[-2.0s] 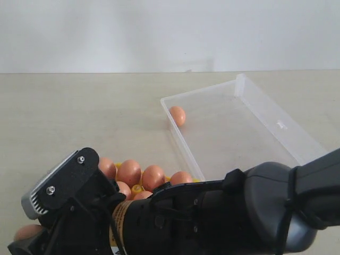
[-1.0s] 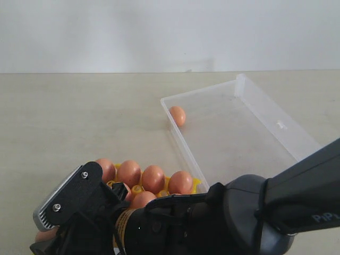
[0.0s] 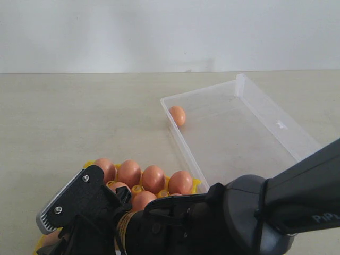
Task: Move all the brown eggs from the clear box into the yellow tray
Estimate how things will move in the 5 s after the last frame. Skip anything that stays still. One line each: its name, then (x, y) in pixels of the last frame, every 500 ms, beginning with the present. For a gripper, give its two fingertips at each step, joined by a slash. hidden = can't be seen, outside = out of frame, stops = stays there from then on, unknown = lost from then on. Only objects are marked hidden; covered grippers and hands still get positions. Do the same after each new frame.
robot's right gripper: (45, 253)/(64, 229) outside/(66, 226) (16, 237)/(44, 204) outside outside (68, 215)/(68, 215) (221, 92)/(221, 92) (244, 55)/(244, 55) (188, 92)/(200, 92) (176, 100)/(194, 101) (171, 111)/(188, 113)

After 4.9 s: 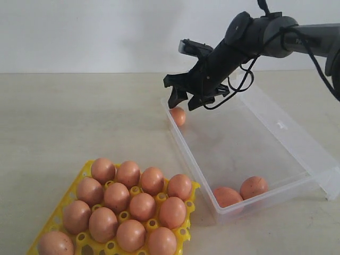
brown egg 2: (177, 116) (180, 116) (178, 119) (184, 121) (194, 135) (191, 137) (189, 138) (189, 138) (189, 136) (191, 126) (192, 92)
robot's right gripper: (170, 105)/(188, 107) (170, 110)/(187, 112) (170, 112)/(184, 114) (176, 114)/(189, 114) (178, 120)/(193, 119) (180, 126)/(196, 124) (179, 129)/(195, 127) (178, 139)/(195, 139) (178, 138)/(192, 138) (178, 127)/(193, 127) (201, 85)/(219, 85)

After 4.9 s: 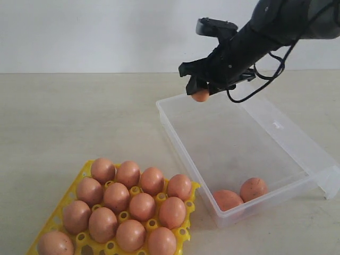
brown egg 2: (200, 94) (158, 87) (116, 81) (21, 144) hidden (61, 240) (60, 242) (65, 243) (68, 246) (74, 252) (80, 254)
robot's right gripper: (189, 91)/(205, 92) outside (106, 82)/(122, 70) outside/(1, 109) outside outside/(73, 235) outside/(74, 234) outside/(74, 234) outside/(79, 243) outside/(80, 243) (61, 247)/(80, 213)

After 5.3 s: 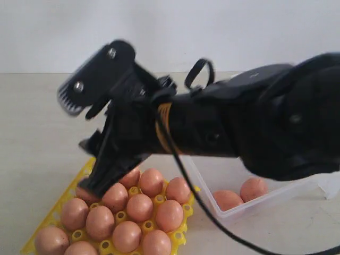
brown egg 3: (253, 190) (253, 190) (253, 190) (254, 190) (254, 189) (255, 189) (256, 172) (257, 145) (258, 119) (220, 101) (167, 71)
robot's right gripper: (83, 148)/(107, 118) (254, 72)/(289, 56) (234, 138)/(258, 144) (245, 159)/(271, 162) (247, 176)/(274, 180) (244, 189)/(271, 194) (239, 191)/(264, 196) (238, 185)/(258, 188) (243, 111)/(262, 112) (149, 190)/(166, 163) (99, 254)/(114, 220)

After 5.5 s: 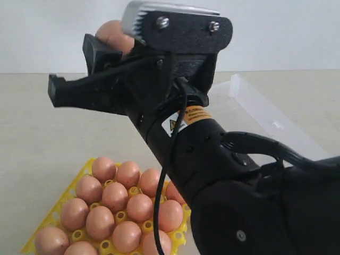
brown egg 1: (52, 242) (51, 240) (50, 238) (49, 236) stops
brown egg 2: (81, 254) (79, 253) (77, 251) (75, 249) stops
brown egg 3: (115, 40) hidden hidden hidden hidden hidden (108, 254) stops
robot's right gripper: (88, 46)/(123, 45) outside/(10, 231) outside outside/(100, 252) outside/(100, 251) outside/(100, 244) (149, 126)/(177, 99) (227, 88)/(254, 83) (230, 154)/(242, 129) (209, 140)/(226, 119) (217, 180)/(229, 157)

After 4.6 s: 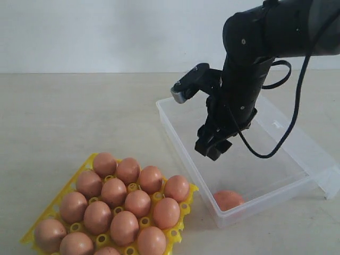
brown egg 1: (50, 235) (50, 235) (50, 235) (50, 235) (50, 235) (46, 237) (31, 245) (29, 247) (29, 247) hidden (29, 247)
brown egg 2: (76, 248) (76, 248) (76, 248) (76, 248) (76, 248) (73, 249) (61, 254) (58, 254) (58, 254) hidden hidden
brown egg 3: (108, 254) (108, 254) (108, 254) (108, 254) (108, 254) (104, 254) (94, 254) (92, 254) (92, 254) hidden hidden
brown egg 4: (228, 202) (228, 202) (228, 202) (231, 202) (226, 194) (216, 185) (192, 141) (165, 67) (114, 42) (14, 209) (52, 254)
yellow egg tray: (114, 213) (114, 213) (114, 213) (114, 213) (113, 213) (110, 214) (96, 217) stops
clear plastic box: (242, 149) (242, 149) (242, 149) (242, 149) (241, 148) (238, 148) (229, 148) stops
robot's right gripper: (211, 152)/(228, 132) (215, 185)/(225, 162) (229, 203)/(233, 177) (219, 202)/(225, 176) (219, 207)/(223, 189) (203, 191)/(214, 177) (174, 151)/(190, 143) outside outside outside outside

